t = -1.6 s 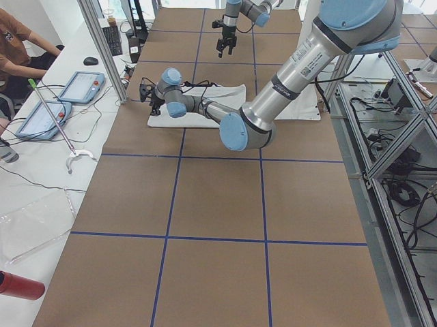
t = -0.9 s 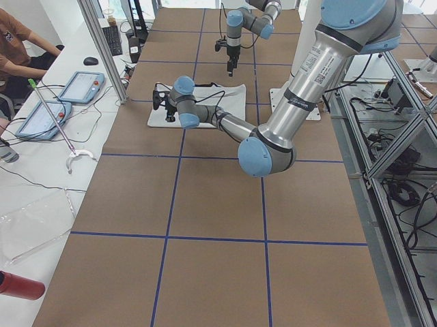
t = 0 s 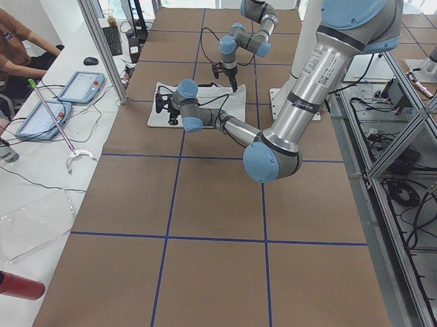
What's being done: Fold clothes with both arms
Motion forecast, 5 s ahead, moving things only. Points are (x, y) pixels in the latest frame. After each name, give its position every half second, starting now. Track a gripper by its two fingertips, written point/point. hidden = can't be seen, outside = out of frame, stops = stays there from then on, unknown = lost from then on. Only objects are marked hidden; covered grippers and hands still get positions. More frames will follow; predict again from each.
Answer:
robot's left gripper: (170, 122)/(169, 112) (170, 123)/(170, 113) (171, 123)/(171, 113) (173, 121)/(173, 111) (178, 120)/(178, 110) (179, 122)/(178, 112) stops
robot's right gripper: (235, 91)/(232, 81) (236, 91)/(232, 80) (239, 77)/(234, 66) (235, 77)/(230, 66) (219, 87)/(215, 76) (210, 91)/(207, 80) (204, 85)/(202, 74) (200, 87)/(198, 76) (202, 95)/(200, 83) (203, 89)/(200, 78) (205, 81)/(203, 70)

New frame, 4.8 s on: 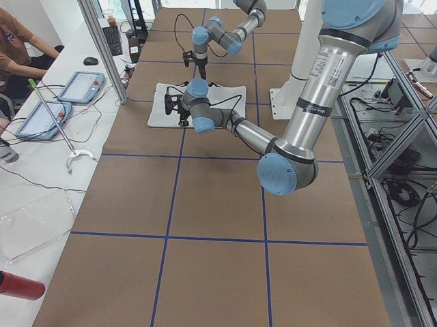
robot's left gripper: (180, 124)/(179, 113) (180, 124)/(179, 113) (180, 124)/(179, 113) (180, 124)/(179, 113) (179, 124)/(179, 113) (179, 124)/(179, 113) (179, 124)/(179, 113) (193, 116)/(190, 106) (233, 117)/(228, 108) (246, 125)/(241, 117) (249, 125)/(245, 118)
robot's right gripper: (204, 81)/(201, 70) (213, 88)/(214, 78) (225, 92)/(232, 85) (232, 93)/(242, 88) (236, 94)/(245, 89) (237, 95)/(245, 90) (241, 94)/(242, 93) (241, 89)/(241, 89) stops

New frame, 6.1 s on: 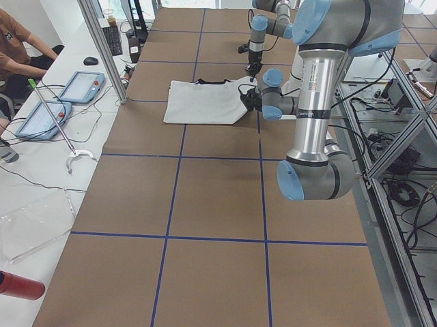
light grey shirt with black trim: (207, 102) (204, 102) (202, 102) (198, 102) (196, 102) stops
robot's left gripper: (251, 106)/(251, 105) (245, 93)/(245, 92) (218, 94)/(218, 94) (197, 98)/(197, 98) (185, 107)/(185, 107) (165, 116)/(165, 112) (161, 123)/(160, 110) (169, 143)/(173, 130) (170, 174)/(181, 161) (176, 184)/(188, 167) (166, 212)/(180, 194)
robot's right gripper: (252, 81)/(253, 81) (245, 73)/(246, 73) (218, 75)/(219, 75) (200, 79)/(201, 79) (189, 82)/(191, 82) (173, 78)/(180, 77) (168, 69)/(179, 66) (177, 47)/(184, 43) (189, 28)/(192, 23) (195, 12)/(196, 6) (203, 10)/(204, 3)

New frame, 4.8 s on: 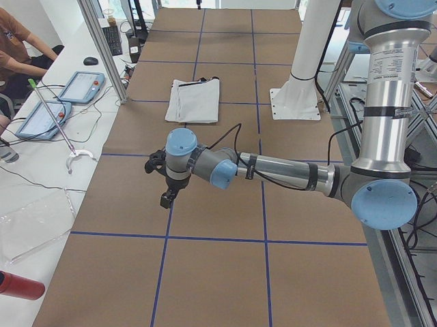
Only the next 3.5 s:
robot's left gripper: (169, 204)/(182, 186) (164, 222)/(177, 202) (169, 223)/(180, 201) (177, 215)/(188, 194) (179, 216)/(190, 194) (179, 216)/(190, 194) (179, 217)/(190, 195) (180, 221)/(190, 199)
robot's right gripper: (200, 10)/(201, 4) (208, 11)/(208, 5) (209, 14)/(210, 8) (211, 15)/(212, 8) stops

